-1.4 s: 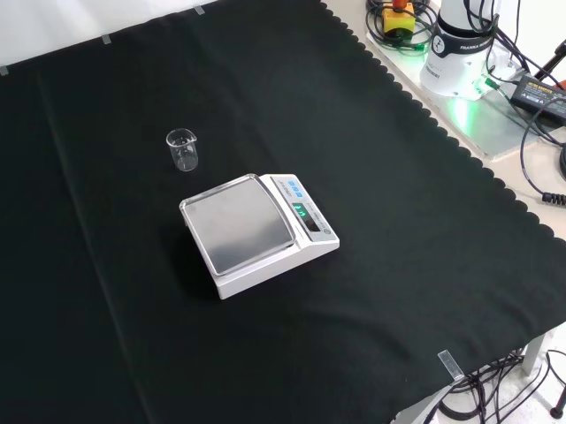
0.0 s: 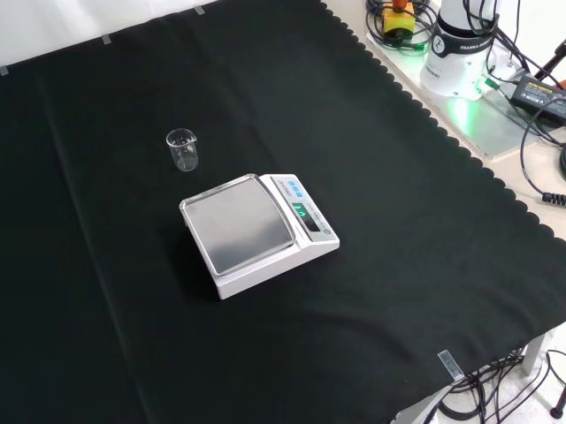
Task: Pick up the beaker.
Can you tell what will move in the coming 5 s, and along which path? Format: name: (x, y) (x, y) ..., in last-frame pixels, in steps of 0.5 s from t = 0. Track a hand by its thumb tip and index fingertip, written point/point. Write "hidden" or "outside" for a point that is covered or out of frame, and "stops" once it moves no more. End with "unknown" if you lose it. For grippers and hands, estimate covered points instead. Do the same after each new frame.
white five-fingered robot hand: outside outside (233, 15)/(166, 0) (207, 46)/(139, 16) (205, 71)/(134, 42) (197, 105)/(131, 76) (189, 129)/(127, 99) (188, 140)/(129, 110) (197, 146)/(139, 119) (203, 153)/(145, 126) (203, 158)/(146, 130)

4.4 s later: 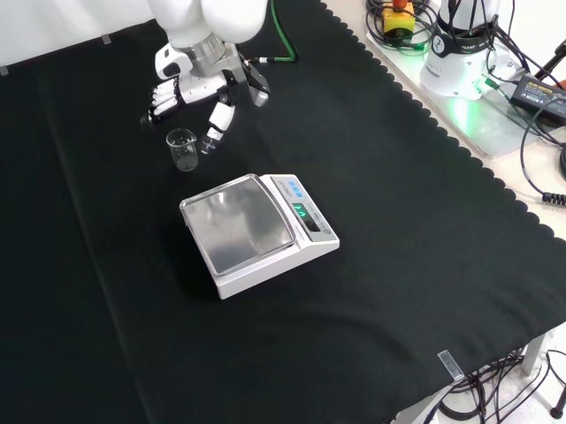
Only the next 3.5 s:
small clear glass beaker: (183, 150) (183, 150) (183, 150) (183, 150) (185, 152) (183, 141) (179, 126) (175, 111)
white five-fingered robot hand: (203, 152)/(145, 125) (203, 157)/(146, 130) (201, 159)/(146, 133) (201, 161)/(149, 138) (197, 164)/(155, 148) (193, 152)/(154, 138) (189, 136)/(151, 123) (185, 120)/(148, 107)

